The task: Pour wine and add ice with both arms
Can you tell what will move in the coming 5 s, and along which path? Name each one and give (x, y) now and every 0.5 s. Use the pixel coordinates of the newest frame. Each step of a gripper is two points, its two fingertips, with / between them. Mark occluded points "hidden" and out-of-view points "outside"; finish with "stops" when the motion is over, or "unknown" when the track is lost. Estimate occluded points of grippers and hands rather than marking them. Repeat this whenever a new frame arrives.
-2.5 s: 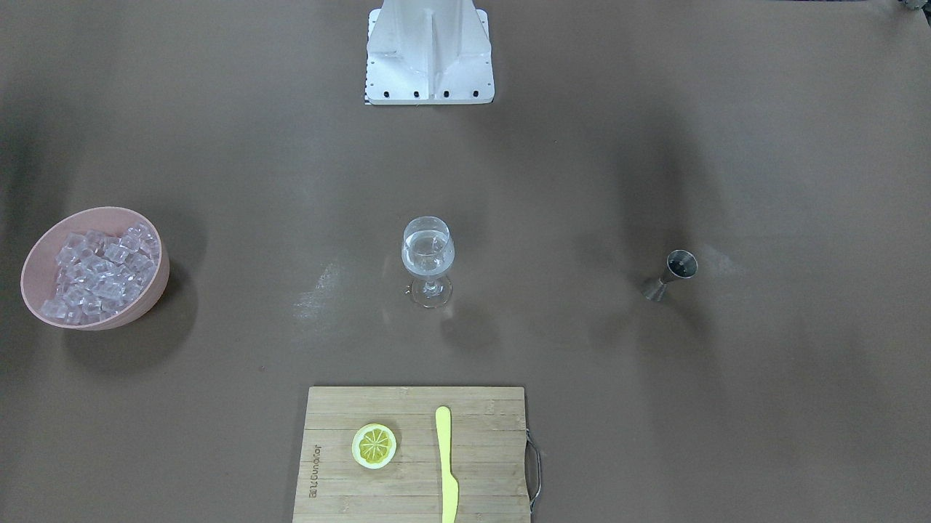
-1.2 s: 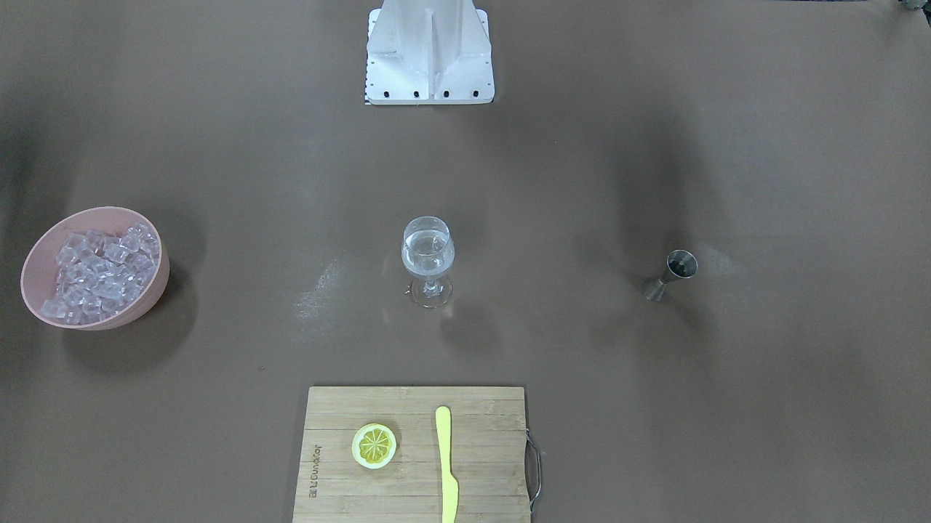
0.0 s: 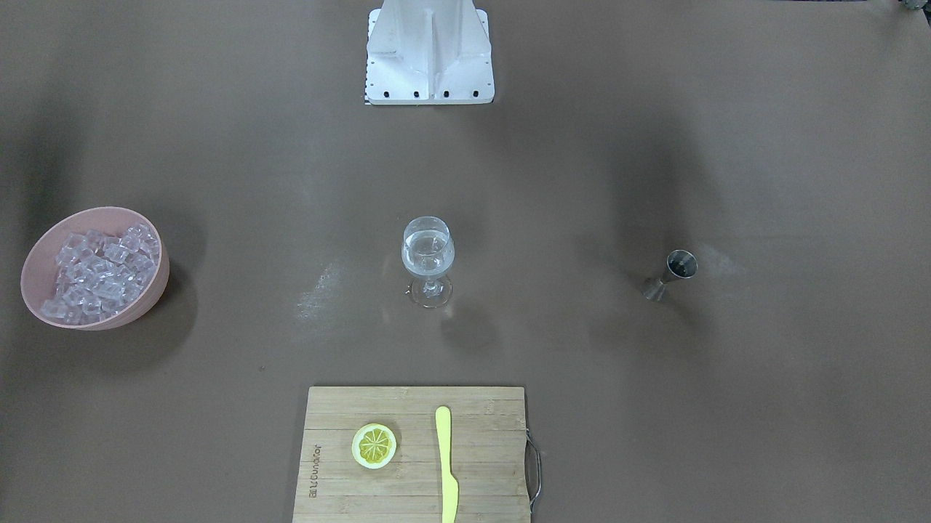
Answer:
robot's left gripper: outside outside outside outside outside/(892, 239) (838, 242)/(778, 244) (785, 232)/(729, 243) (752, 236)/(699, 248) (734, 247)/(682, 260) (723, 259)/(673, 273) (715, 258)/(665, 272)

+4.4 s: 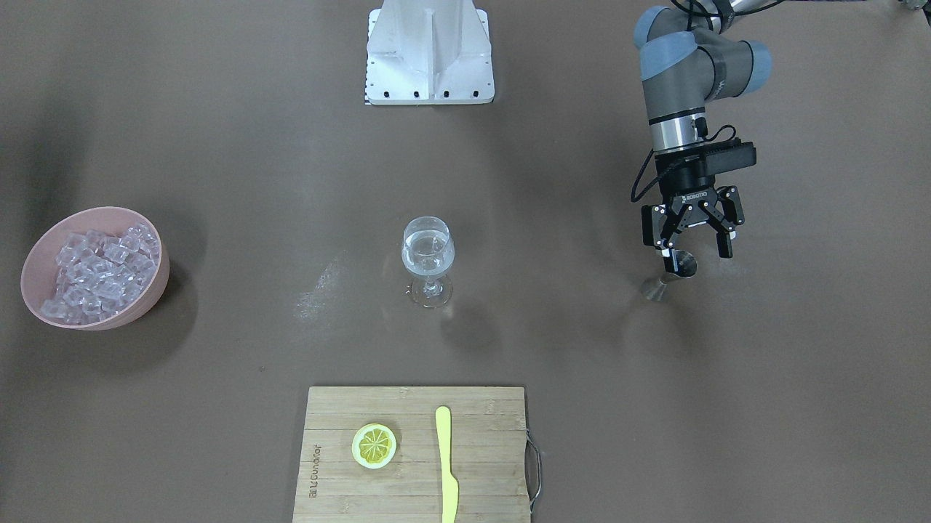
metal jigger: (669, 276) (669, 276) (669, 276) (669, 276) (669, 276) (669, 276) (669, 274) (666, 267) (664, 259) (656, 250) (631, 239)
robot's left gripper: (725, 258)/(674, 272) (715, 258)/(666, 271) (714, 260)/(665, 274) (708, 265)/(661, 279) (704, 269)/(657, 284) (701, 278)/(655, 292) (693, 283)/(651, 295) (681, 290)/(664, 294) (675, 282)/(657, 285) (665, 273)/(646, 275) (656, 266)/(636, 267)

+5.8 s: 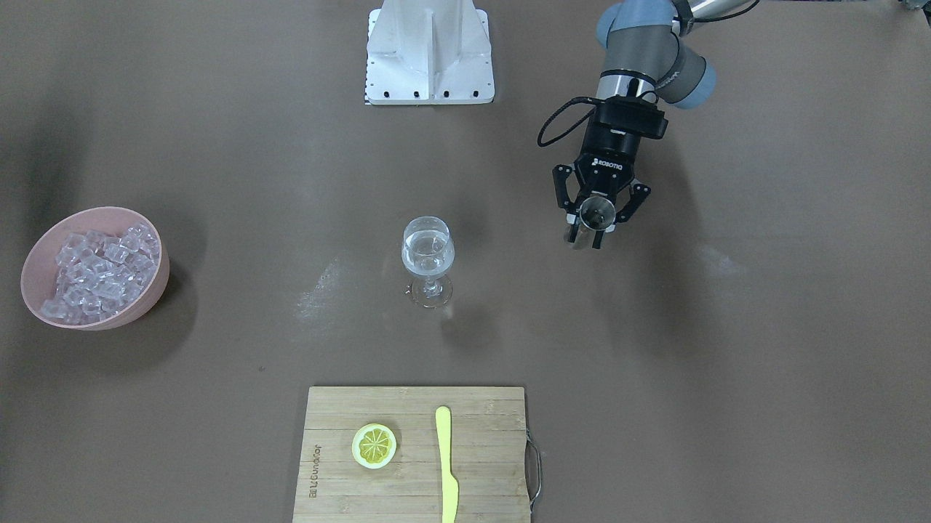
metal jigger: (592, 222) (532, 200) (501, 191) (488, 189) (475, 188) (469, 187) (467, 187) (465, 186) (462, 189) (460, 194) (461, 200)
robot's left gripper: (592, 248)/(571, 243) (520, 227)/(501, 216) (489, 217)/(471, 205) (482, 216)/(464, 205) (475, 216)/(457, 206) (478, 216)/(460, 207) (477, 214)/(460, 206) (473, 211)/(456, 203) (470, 220)/(453, 212) stops

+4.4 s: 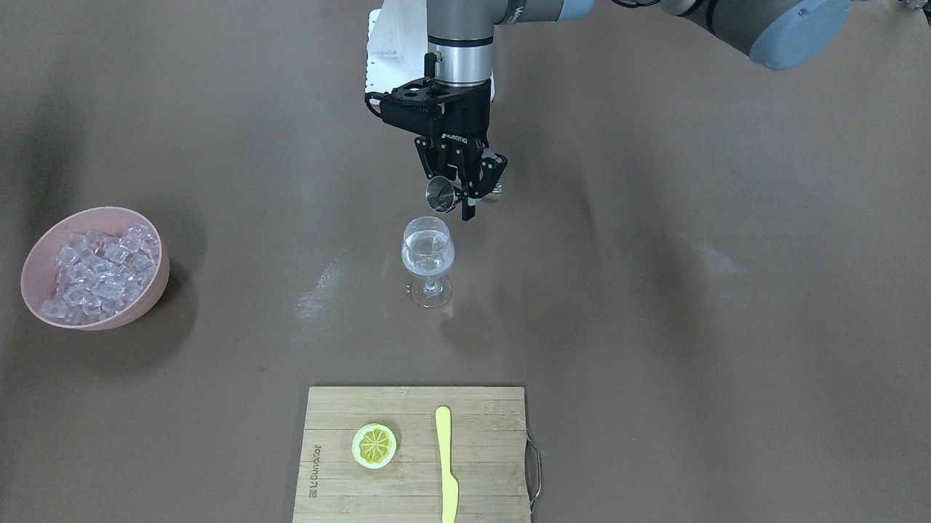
robot's left gripper: (468, 219)/(452, 212) (474, 221)/(457, 214) (472, 227)/(456, 221) stops

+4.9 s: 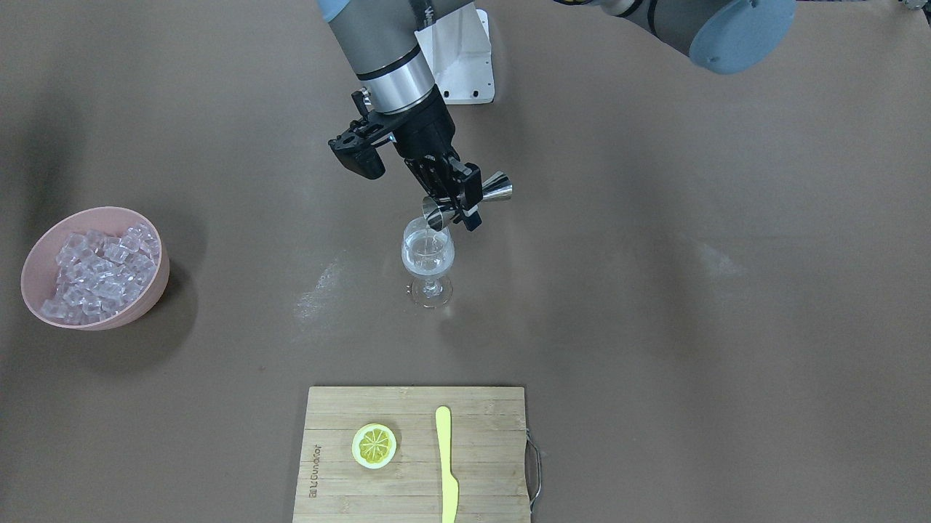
metal jigger: (465, 202) (465, 196) (468, 192) (516, 212) (564, 233) (624, 244) (673, 242) (722, 239) (735, 242) (722, 249) (710, 255)
robot's left gripper: (476, 227)/(463, 221) (474, 225)/(461, 219) (475, 220)/(460, 213) (513, 233)/(495, 224) (574, 257)/(553, 247) (628, 270)/(605, 261) (670, 265)/(647, 257) (745, 271)/(722, 267) (738, 259)/(715, 258) (739, 264)/(718, 268) (726, 276)/(708, 282)

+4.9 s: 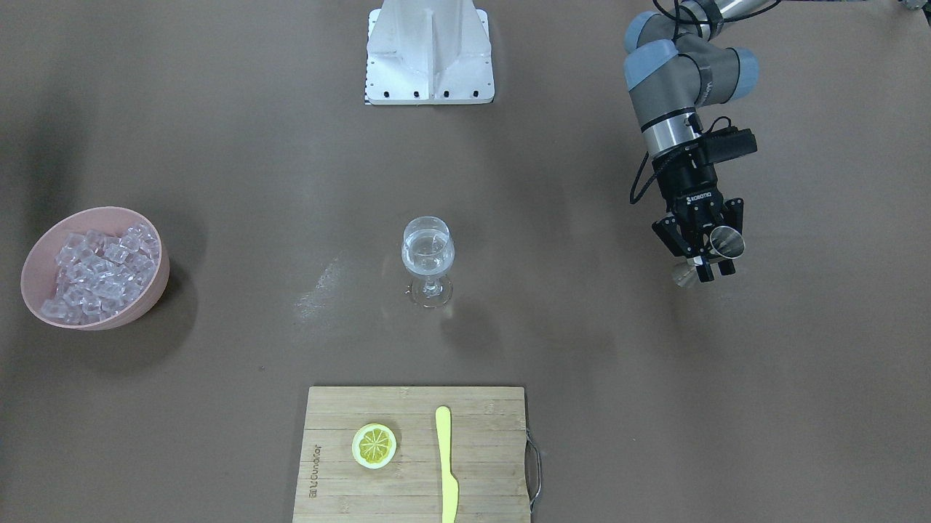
metal jigger: (711, 254) (703, 262) (695, 270) (688, 276) (683, 275) (678, 273) (676, 275) stops
robot's left gripper: (728, 275)/(710, 281) (716, 287)/(699, 294) (709, 290)/(692, 297) (704, 291)/(688, 298) (696, 289)/(679, 295) (692, 288)/(675, 294) (697, 283)/(667, 294) (703, 273)/(656, 290) (703, 261)/(652, 275) (711, 236)/(653, 246) (737, 240)/(674, 244)

